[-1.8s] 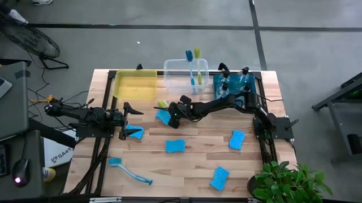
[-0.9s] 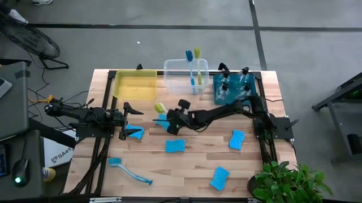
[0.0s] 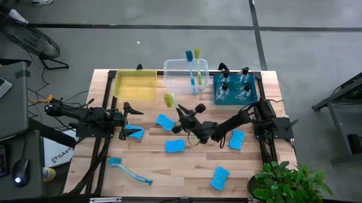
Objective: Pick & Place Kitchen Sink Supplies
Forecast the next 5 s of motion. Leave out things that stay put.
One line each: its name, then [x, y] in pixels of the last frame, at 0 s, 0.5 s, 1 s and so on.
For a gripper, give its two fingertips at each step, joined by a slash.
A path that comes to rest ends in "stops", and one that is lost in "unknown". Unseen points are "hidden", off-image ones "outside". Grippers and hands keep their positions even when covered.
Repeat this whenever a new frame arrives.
green and white dish brush: [178, 110] [180, 82] [187, 61] [189, 56] [183, 57] [181, 59] [181, 64] [179, 66] [175, 69] [173, 72] [171, 72]
robot's right gripper: [177, 106]/[178, 105] [178, 77]/[180, 76] [186, 57]/[187, 56] [187, 52]/[189, 51] [180, 52]/[181, 52] [179, 54]/[181, 53] [178, 56]/[181, 55] [176, 58]/[180, 57] [173, 62]/[177, 60] [172, 67]/[175, 64] [169, 71]/[172, 67]

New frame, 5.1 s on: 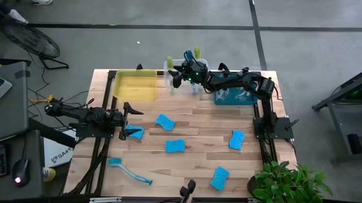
robot's right gripper: [169, 71]/[173, 67] [169, 70]/[175, 65] [169, 86]/[173, 78] [172, 107]/[175, 97] [173, 119]/[174, 110] [179, 121]/[179, 112] [176, 127]/[176, 119] [175, 127]/[175, 119] [174, 125]/[174, 118] stops

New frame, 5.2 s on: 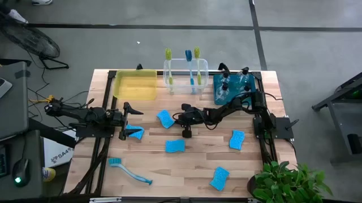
blue sponge: [165, 119] [163, 119] [163, 118] [161, 114] [160, 112] [159, 110] [158, 108] [157, 108] [152, 103] [147, 102] [147, 104]
robot's left gripper: [143, 115]/[142, 130] [143, 115]/[142, 130] [143, 115]/[142, 130] [143, 113]/[141, 129] [143, 113]/[142, 128] [141, 108]/[142, 123] [142, 115]/[140, 130] [142, 110]/[142, 123] [138, 100]/[141, 112] [139, 99]/[142, 110] [140, 97]/[144, 107]
robot's right gripper: [174, 122]/[174, 122] [173, 122]/[173, 122] [173, 121]/[173, 121] [170, 119]/[170, 119] [168, 114]/[168, 114] [168, 113]/[168, 113] [168, 113]/[168, 113] [168, 112]/[168, 112] [164, 107]/[164, 107] [159, 105]/[159, 105] [158, 107]/[158, 107]

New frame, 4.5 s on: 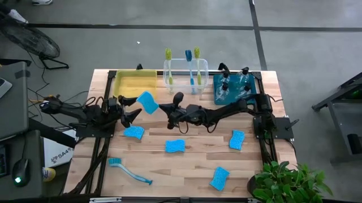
blue sponge: [147, 102] [147, 104] [147, 106] [147, 104] [144, 100] [142, 97] [140, 93] [142, 87] [145, 82] [147, 81] [148, 84]
robot's left gripper: [139, 99]/[142, 110] [140, 97]/[144, 107] [143, 97]/[147, 107] [144, 98]/[146, 102] [145, 100]/[146, 100] [145, 100]/[145, 100] [134, 86]/[135, 86] [135, 78]/[135, 78] [143, 76]/[143, 76] [148, 77]/[148, 77] [148, 79]/[148, 80]
robot's right gripper: [159, 105]/[159, 105] [158, 107]/[158, 107] [158, 107]/[158, 107] [159, 107]/[159, 107] [159, 107]/[159, 107] [159, 111]/[159, 107] [167, 103]/[170, 96] stops

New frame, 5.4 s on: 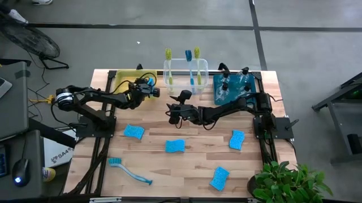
robot's left gripper: [149, 82]/[151, 82] [151, 82]/[158, 85] [150, 80]/[158, 82] [146, 74]/[154, 78] [144, 76]/[151, 81] [158, 89]/[161, 95] [162, 101]/[164, 109] [161, 104]/[163, 112] stops
robot's right gripper: [167, 103]/[170, 97] [170, 106]/[172, 99] [177, 105]/[180, 98] [191, 108]/[195, 101] [207, 105]/[212, 101] [215, 116]/[220, 114] [230, 136]/[235, 134] [231, 136]/[237, 135] [233, 136]/[239, 135] [235, 136]/[239, 134] [236, 132]/[236, 132]

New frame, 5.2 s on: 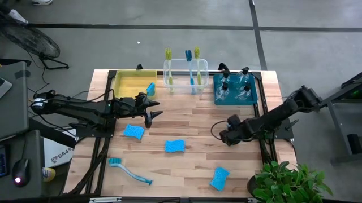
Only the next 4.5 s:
blue sponge: [232, 134] [219, 126] [210, 117] [204, 115] [195, 116] [191, 126] [193, 131] [190, 133] [189, 136] [188, 137]
robot's left gripper: [160, 103]/[163, 111] [160, 103]/[163, 111] [160, 103]/[163, 111] [160, 104]/[163, 111] [164, 106]/[166, 114] [172, 114]/[171, 123] [176, 119]/[173, 128] [178, 118]/[174, 128] [183, 128]/[178, 137] [185, 130]/[180, 139]
robot's right gripper: [231, 129]/[231, 129] [216, 122]/[216, 122] [208, 115]/[208, 115] [201, 114]/[201, 114] [193, 115]/[193, 115] [188, 127]/[188, 127] [192, 132]/[192, 132] [189, 134]/[189, 134] [187, 138]/[187, 138] [187, 138]/[187, 138]

